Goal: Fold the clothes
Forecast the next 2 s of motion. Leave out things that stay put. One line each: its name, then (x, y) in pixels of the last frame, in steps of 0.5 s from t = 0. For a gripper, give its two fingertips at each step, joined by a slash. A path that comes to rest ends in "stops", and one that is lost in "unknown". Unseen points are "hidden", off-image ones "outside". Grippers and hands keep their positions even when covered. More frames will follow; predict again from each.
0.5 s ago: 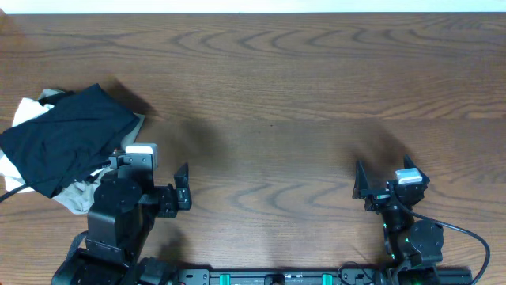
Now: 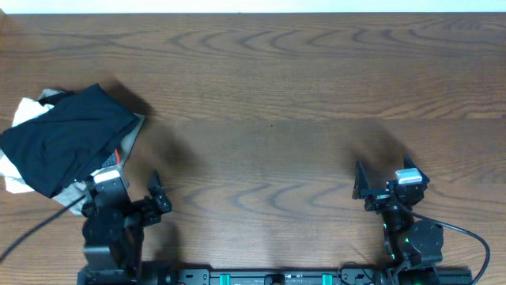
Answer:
robot's left gripper: (109, 182)/(154, 171) (115, 163)/(156, 153) (124, 165)/(165, 157) stops

